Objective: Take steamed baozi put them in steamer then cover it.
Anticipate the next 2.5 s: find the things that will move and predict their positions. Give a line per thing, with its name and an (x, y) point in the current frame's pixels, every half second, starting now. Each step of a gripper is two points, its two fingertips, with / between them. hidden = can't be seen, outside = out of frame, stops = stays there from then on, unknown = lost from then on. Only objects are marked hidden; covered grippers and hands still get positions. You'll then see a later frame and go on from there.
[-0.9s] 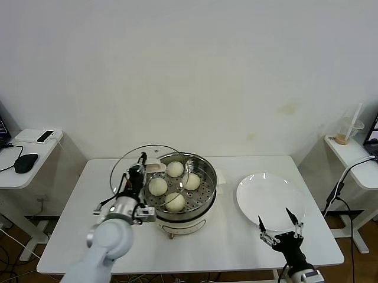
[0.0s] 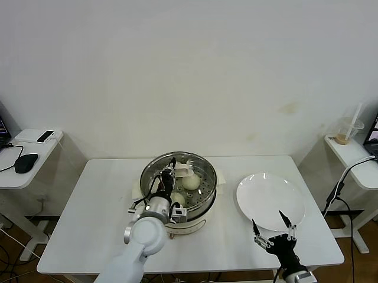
robot's left gripper: (174, 159)/(175, 160) (176, 161)/(177, 162) (175, 159)/(176, 163) (170, 158)/(174, 173) (156, 171)/(170, 188) (106, 197)/(136, 205)
robot's right gripper: (282, 213)/(256, 220) (279, 213)/(253, 220) (278, 214)/(253, 221) (276, 214)/(251, 221) (276, 216)/(251, 224) (275, 218)/(251, 226)

